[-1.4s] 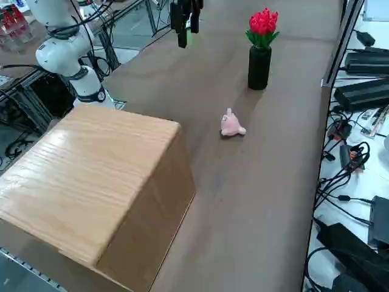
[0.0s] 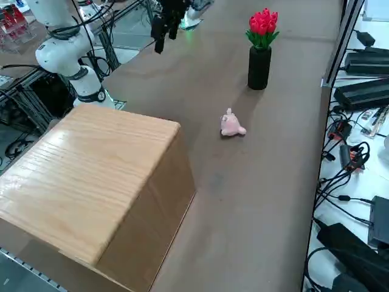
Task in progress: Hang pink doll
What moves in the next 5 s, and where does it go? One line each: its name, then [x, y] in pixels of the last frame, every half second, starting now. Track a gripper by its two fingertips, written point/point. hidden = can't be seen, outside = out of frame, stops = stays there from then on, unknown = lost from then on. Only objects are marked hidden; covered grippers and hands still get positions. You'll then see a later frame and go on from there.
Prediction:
pink plush doll: [232, 125] [232, 125] [232, 125] [232, 125] [232, 125] [232, 125] [232, 125] [232, 125] [231, 125] [227, 123] [219, 120]
gripper: [159, 52]/[173, 38] [151, 70]/[171, 59] [172, 85]/[196, 81] [204, 96]/[228, 99] [224, 99]/[245, 104] [224, 106]/[243, 110] [222, 114]/[241, 118] [223, 117]/[240, 120] [229, 121]/[238, 122] [232, 122]/[233, 122] [223, 115]/[225, 115]

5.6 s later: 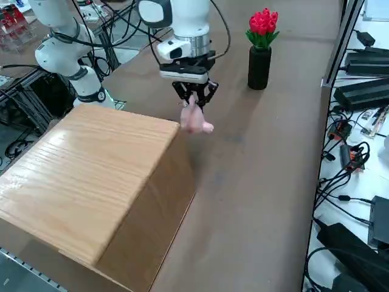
pink plush doll: [194, 118] [188, 120] [186, 124] [185, 128] [185, 130] [185, 131] [185, 132] [184, 132] [183, 132] [183, 134] [184, 137]
gripper: [196, 115]/[198, 116] [188, 118]/[190, 118] [185, 122]/[187, 122] [186, 125]/[187, 125] [188, 129]/[190, 129] [188, 130]/[189, 130] [186, 129]/[188, 129] [187, 127]/[189, 127] [184, 129]/[186, 129] [179, 128]/[191, 128] [171, 115]/[199, 115]

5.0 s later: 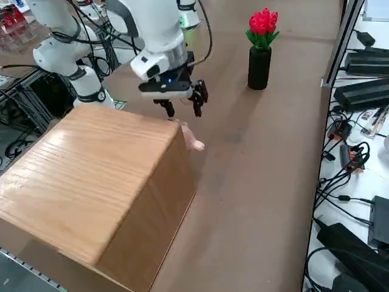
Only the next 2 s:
gripper: [171, 115]/[199, 115] [173, 87]/[200, 76] [188, 71]/[205, 53] [181, 50]/[193, 34] [176, 48]/[186, 34]

